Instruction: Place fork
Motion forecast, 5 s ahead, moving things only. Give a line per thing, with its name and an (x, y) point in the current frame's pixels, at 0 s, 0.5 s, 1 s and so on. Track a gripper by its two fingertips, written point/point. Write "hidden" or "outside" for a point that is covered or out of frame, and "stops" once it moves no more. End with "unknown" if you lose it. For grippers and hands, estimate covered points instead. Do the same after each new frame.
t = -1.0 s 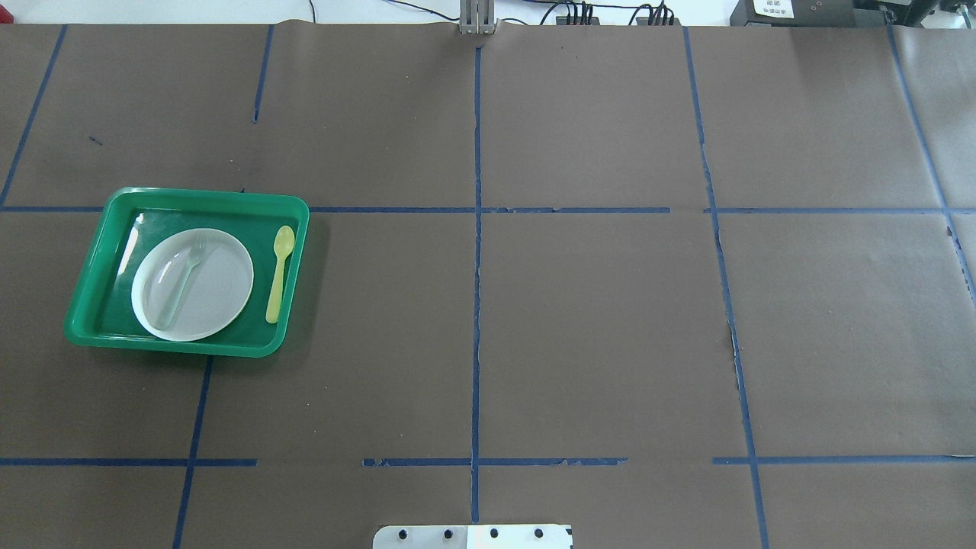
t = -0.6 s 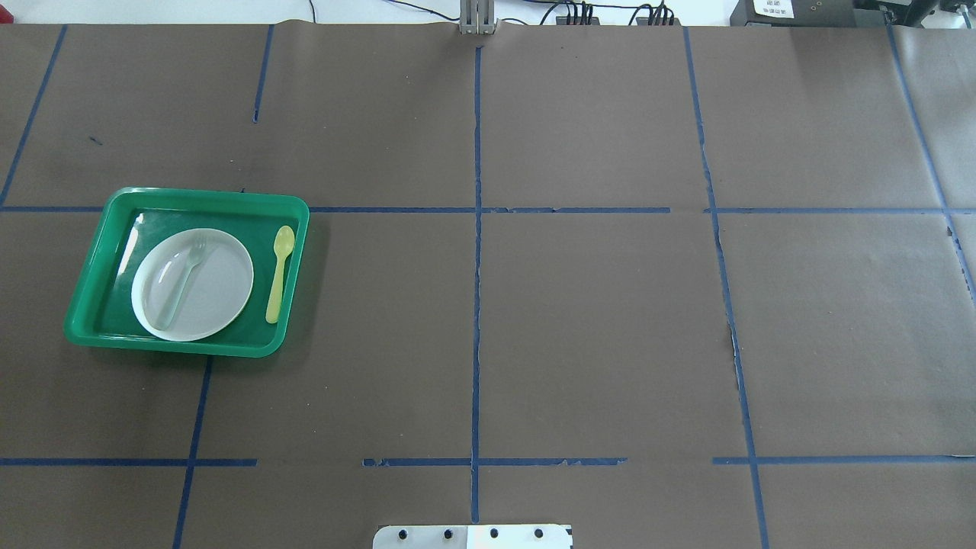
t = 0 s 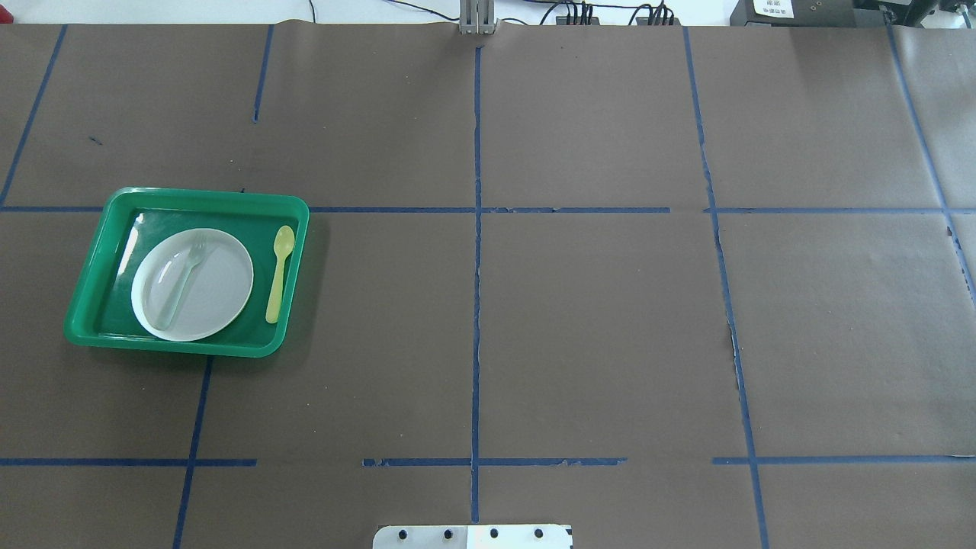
pale green plastic fork: (183, 285) (183, 285) (183, 285) (183, 285) (183, 285) (184, 284) (185, 283) (185, 278) (145, 268) (122, 262) (124, 265)
robot's left gripper: outside outside/(53, 198) (84, 239)/(144, 243) (135, 271)/(190, 275) (154, 284)/(207, 288) (161, 282)/(208, 286) (181, 284)/(198, 285) (184, 281)/(194, 282) (148, 271)/(157, 271) (115, 263)/(125, 264) (108, 263)/(123, 264)

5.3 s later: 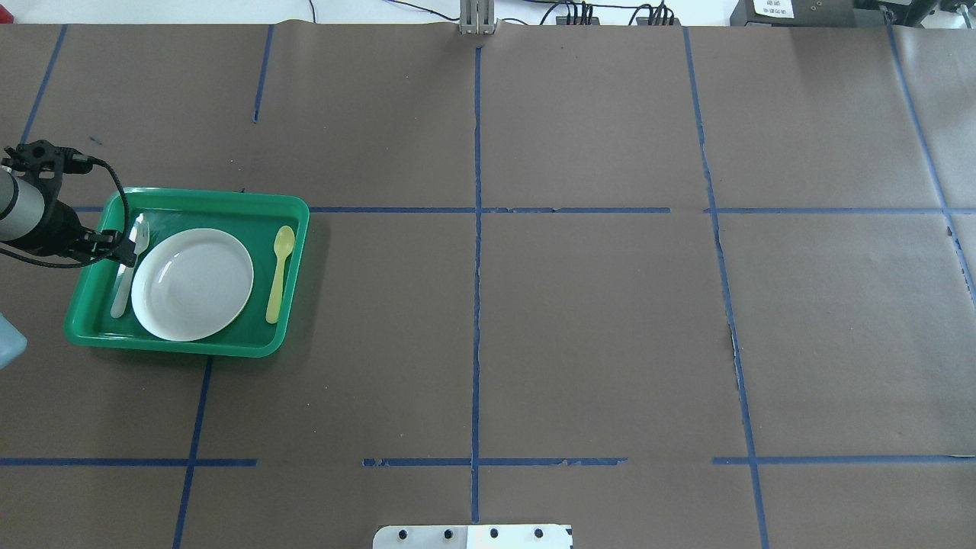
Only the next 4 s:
robot's left gripper: (91, 257)/(130, 261) (37, 198)/(97, 206) outside outside outside outside outside outside outside

